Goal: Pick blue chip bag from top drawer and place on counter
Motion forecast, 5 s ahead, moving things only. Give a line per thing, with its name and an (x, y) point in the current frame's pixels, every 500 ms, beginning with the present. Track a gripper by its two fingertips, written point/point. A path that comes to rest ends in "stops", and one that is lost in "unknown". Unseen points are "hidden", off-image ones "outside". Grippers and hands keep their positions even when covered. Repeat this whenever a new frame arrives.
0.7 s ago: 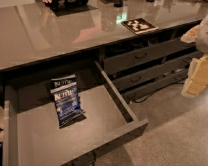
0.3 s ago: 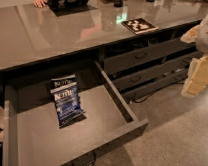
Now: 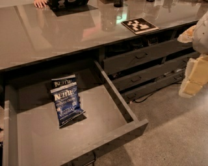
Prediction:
robot gripper: (178, 39)/(184, 96) (134, 54)/(150, 106) (96, 63)/(119, 113) (67, 70)/(93, 119) (51, 81)/(75, 128) (49, 81)/(73, 127) (52, 79)/(72, 121) (57, 78)/(73, 116) (60, 80)/(73, 115) (61, 83)/(72, 116) (62, 87)/(73, 118)

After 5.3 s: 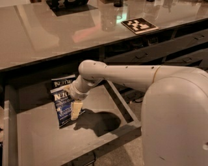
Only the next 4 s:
blue chip bag: (67, 104) (67, 106) (67, 107) (65, 110) (58, 116) (80, 112) (116, 102) (133, 95) (150, 87)
robot gripper: (63, 89)/(73, 120) (64, 93)/(73, 120) (66, 96)/(72, 117) (63, 98)/(68, 118) (58, 102)/(64, 125) (81, 96)/(86, 123) (118, 85)/(119, 116) (135, 77)/(135, 110) (153, 69)/(150, 103)

